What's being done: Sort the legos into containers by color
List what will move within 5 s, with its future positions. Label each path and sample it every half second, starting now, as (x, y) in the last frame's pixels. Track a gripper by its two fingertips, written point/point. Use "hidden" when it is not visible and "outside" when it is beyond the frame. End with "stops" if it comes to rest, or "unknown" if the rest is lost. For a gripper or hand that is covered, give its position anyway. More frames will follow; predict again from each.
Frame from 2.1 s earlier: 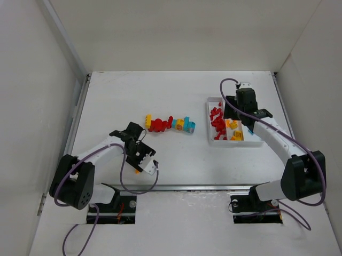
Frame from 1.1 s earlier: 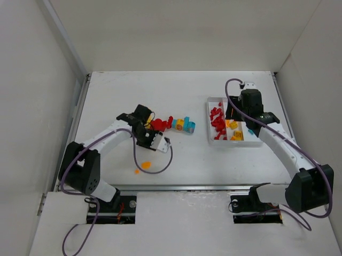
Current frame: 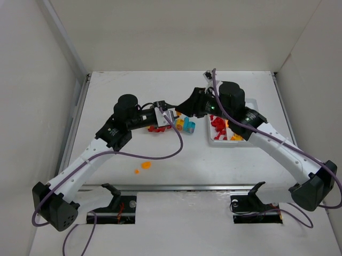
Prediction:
small orange lego piece: (178, 114) hidden hidden hidden (230, 135) stops
robot's left gripper: (178, 108)/(179, 115) (178, 105)/(179, 112) (175, 100)/(182, 124) (168, 129)/(163, 151) (160, 146)/(150, 164) (155, 157)/(147, 168) (148, 163)/(146, 173) (147, 163)/(147, 167) (153, 157)/(152, 159) (160, 147)/(159, 151) (148, 151)/(140, 165)
robot's right gripper: (175, 108)/(180, 107) (174, 110)/(179, 109) (175, 109)/(176, 109) (230, 110)/(231, 111) (226, 122)/(236, 122) (223, 111)/(234, 111) (212, 117)/(223, 116) (212, 117)/(222, 116) (211, 117)/(222, 116) (202, 115)/(212, 113) (198, 119)/(207, 116)

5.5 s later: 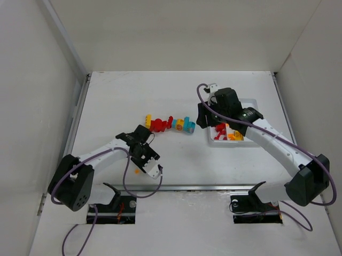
orange curved lego: hidden hidden hidden (165, 137) (176, 119) (178, 108) (178, 100) (177, 101) (176, 101) (178, 103) (199, 114)
robot's left gripper: (150, 155)/(145, 161) (148, 156)/(147, 157) (156, 150)/(155, 152) (166, 139)/(166, 141) (178, 117)/(179, 119) (176, 93)/(178, 95) (177, 95)/(179, 97) (176, 100)/(177, 101) (175, 101)/(177, 103) (172, 101)/(179, 105) (165, 102)/(179, 119)
robot's right gripper: (197, 122)/(206, 118) (197, 123)/(207, 119) (197, 122)/(207, 119) (186, 120)/(195, 116) (175, 128)/(181, 121) (184, 115)/(192, 110) (173, 115)/(180, 112) (175, 110)/(179, 108) (174, 109)/(176, 108) (174, 109)/(176, 109) (200, 104)/(202, 104)

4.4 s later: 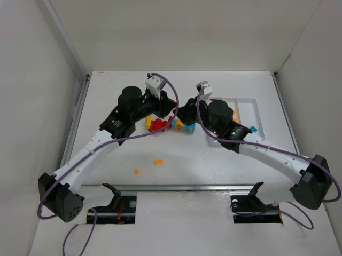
orange curved lego: (175, 101) (196, 112) (217, 123) (229, 130) (229, 130) (229, 130) (229, 130) (229, 130) hidden hidden hidden
orange half-round lego: (158, 162) (158, 162) (158, 162) (158, 162) (158, 162) (158, 159) (167, 135) (182, 102) (184, 102) hidden hidden
robot's left gripper: (174, 102)/(177, 104) (167, 100)/(182, 114) (163, 134)/(163, 152) (161, 145)/(157, 163) (163, 153)/(156, 169) (162, 159)/(161, 162) (174, 121)/(175, 123) (184, 97)/(186, 98) stops
robot's right gripper: (174, 109)/(175, 109) (188, 106)/(190, 106) (232, 121)/(233, 122) (228, 124)/(235, 125) (229, 119)/(237, 121) (230, 121)/(238, 122) (224, 112)/(233, 112) (193, 114)/(201, 112) (182, 104)/(188, 103) (179, 103)/(183, 103) (179, 102)/(182, 102)

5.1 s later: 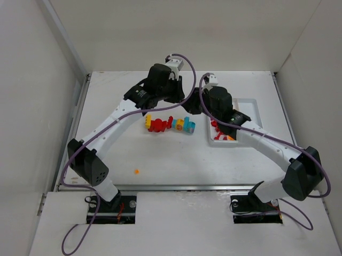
robot's left gripper: (182, 96)/(185, 97) (176, 93)/(194, 99) (160, 112)/(166, 132) (152, 146)/(140, 160) (146, 158)/(133, 169) (141, 168)/(132, 175) (139, 169)/(136, 171) (143, 166)/(134, 173) (138, 170)/(135, 172) (141, 168)/(134, 172) (141, 169)/(135, 172)
robot's right gripper: (180, 102)/(181, 101) (187, 104)/(188, 104) (229, 112)/(230, 112) (229, 123)/(233, 124) (228, 122)/(237, 124) (229, 120)/(239, 122) (230, 122)/(239, 123) stops

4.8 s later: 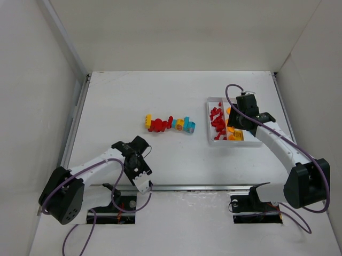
robot's left gripper: (142, 167)/(135, 172) (141, 170)/(136, 173) (140, 172)/(138, 174) (144, 167)/(141, 169) (184, 126)/(182, 128) (226, 118)/(226, 121) (237, 118)/(238, 128) (232, 117)/(235, 133) (202, 107)/(210, 123) (168, 128)/(176, 142) (153, 125)/(162, 138)
robot's right gripper: (230, 123)/(240, 124) (231, 125)/(241, 126) (231, 125)/(241, 127) (231, 120)/(241, 122) (233, 111)/(244, 113) (259, 98)/(271, 103) (261, 106)/(274, 110) (260, 107)/(274, 110) (234, 106)/(254, 107) (208, 110)/(226, 108) (196, 122)/(206, 109)

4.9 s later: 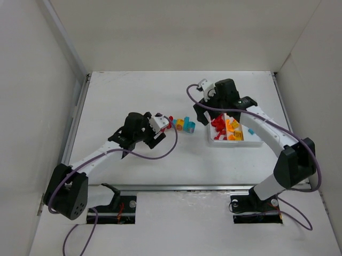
red rounded lego block: (158, 125) (158, 125) (158, 125) (155, 121) (153, 116) (153, 115) (151, 118) (147, 123) stops
red, teal and yellow lego stack: (175, 124) (175, 124) (175, 123) (170, 120) (163, 115) (162, 115) (167, 121) (191, 140) (196, 142) (201, 145) (206, 147)
flat teal lego brick: (186, 123) (186, 123) (185, 125) (180, 123) (173, 118) (172, 119) (171, 121) (168, 121) hidden hidden hidden
rounded teal lego block: (191, 127) (191, 127) (190, 127) (184, 126) (177, 123) (175, 123) (176, 124) (181, 126) (205, 123) (230, 120) (251, 117)
robot's left gripper: (152, 125)/(161, 138) (156, 121)/(164, 135) (153, 121)/(161, 135) (160, 117)/(165, 136) (172, 115)/(170, 134) (171, 114)/(169, 125) (171, 121)/(170, 125) (169, 123)/(168, 128) (166, 125)/(166, 130) (167, 126)/(169, 132) (170, 125)/(172, 131)
robot's right gripper: (197, 119)/(209, 108) (189, 130)/(196, 116) (189, 131)/(191, 126) (184, 131)/(186, 126) (174, 124)/(176, 119) (174, 127)/(175, 122) (173, 128)/(174, 123) (181, 129)/(182, 125) (208, 112)/(213, 110) (249, 106)/(256, 107) (247, 110)/(258, 111)

